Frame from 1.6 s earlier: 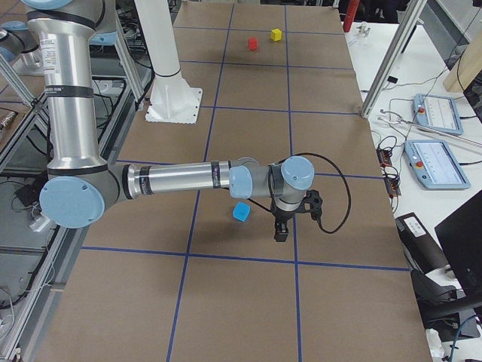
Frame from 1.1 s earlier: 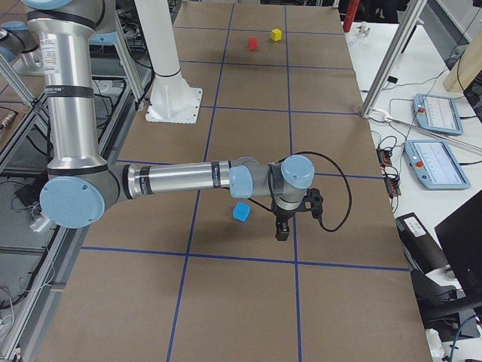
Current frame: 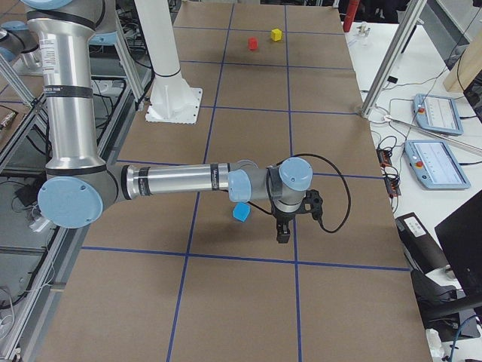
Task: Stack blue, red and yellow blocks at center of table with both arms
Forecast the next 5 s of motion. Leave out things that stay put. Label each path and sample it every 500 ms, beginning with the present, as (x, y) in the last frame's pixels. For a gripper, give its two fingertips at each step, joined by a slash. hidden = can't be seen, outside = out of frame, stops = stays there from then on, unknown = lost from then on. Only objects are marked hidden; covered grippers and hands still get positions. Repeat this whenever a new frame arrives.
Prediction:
blue block: (241, 212) (241, 212) (241, 212) (241, 212) (241, 212) (242, 212) (242, 211) (243, 207) (251, 184) (269, 136) (271, 124)
robot's right gripper: (276, 214)/(279, 239) (266, 217)/(270, 241) (257, 209)/(255, 232) (250, 203)/(245, 224) (245, 202)/(238, 222) (244, 201)/(237, 220) (243, 203)/(237, 221) (243, 208)/(239, 220) (253, 182)/(250, 192) (268, 131)/(266, 139) (271, 110)/(270, 117)

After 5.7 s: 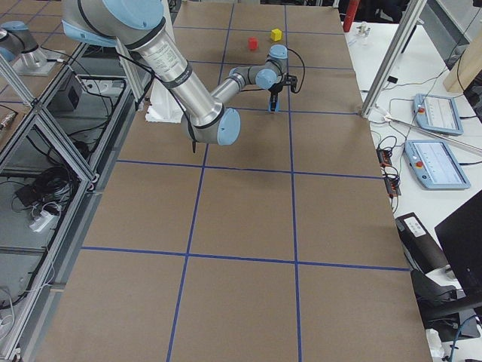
robot's left gripper: outside/(267, 1) outside/(267, 1) outside/(267, 1) outside/(267, 1) outside/(267, 1) outside/(267, 1) outside/(269, 6) (268, 13)/(268, 19) (262, 29)/(263, 36) (254, 35)/(256, 42) (249, 37)/(250, 45)
robot's right gripper: (273, 103)/(273, 110) (271, 105)/(271, 112) (271, 106)/(270, 113) (271, 105)/(270, 111) (271, 105)/(270, 112) (272, 101)/(272, 113) (276, 104)/(275, 117) (277, 107)/(276, 121) (278, 124)/(278, 140) (275, 134)/(275, 151) (275, 137)/(274, 153)

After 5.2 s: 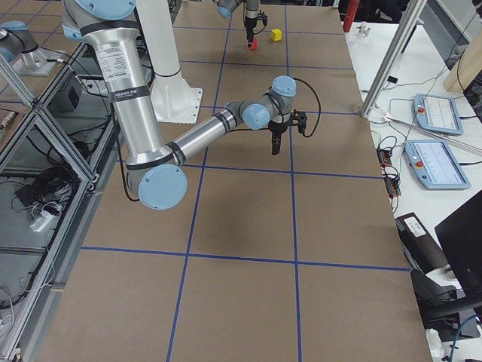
red block: (252, 43) (253, 43) (254, 44) (260, 48) (269, 58) (271, 73) (273, 88) (274, 100) stops
robot's left gripper: (248, 38)/(249, 45) (249, 40)/(250, 46) (250, 41)/(250, 46) (258, 45)/(258, 49) (264, 59)/(264, 64) (270, 89)/(269, 95) (273, 95)/(272, 103) (273, 99)/(271, 106) stops
robot's right gripper: (274, 137)/(274, 154) (274, 138)/(274, 155) (274, 139)/(274, 155) (275, 140)/(275, 157) (277, 153)/(277, 170) (277, 165)/(277, 183) stops

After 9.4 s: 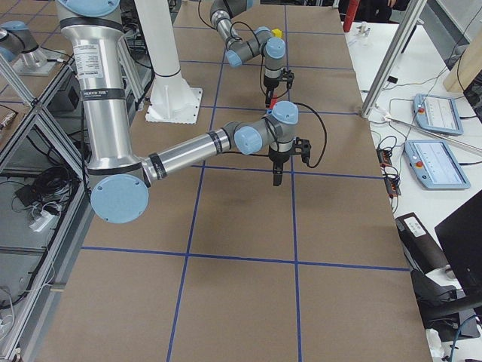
robot's left gripper: (269, 99)/(268, 106) (269, 99)/(268, 106) (269, 100)/(268, 106) (270, 100)/(268, 107) (270, 100)/(268, 107) (271, 96)/(268, 108) (273, 79)/(271, 90) (274, 43)/(269, 52) (276, 20)/(273, 29) (276, 22)/(279, 31) (273, 26)/(280, 32)

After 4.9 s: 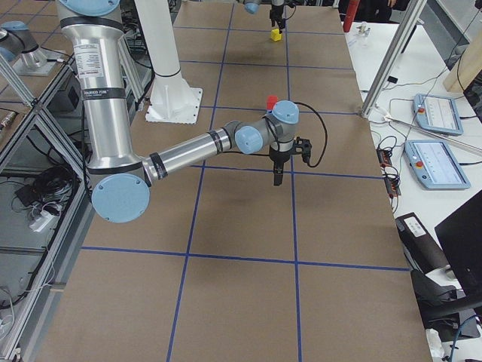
yellow block: (276, 35) (276, 35) (276, 35) (279, 36) (283, 39) (287, 44) (283, 62) (279, 80) (276, 91) (275, 92) (273, 93)
robot's left gripper: (273, 25)/(280, 32) (272, 27)/(279, 33) (273, 27)/(279, 34) (273, 29)/(279, 35) (283, 31)/(287, 35) (284, 40)/(287, 45) (281, 65)/(282, 71) (279, 81)/(278, 87) (276, 86)/(276, 93) stops

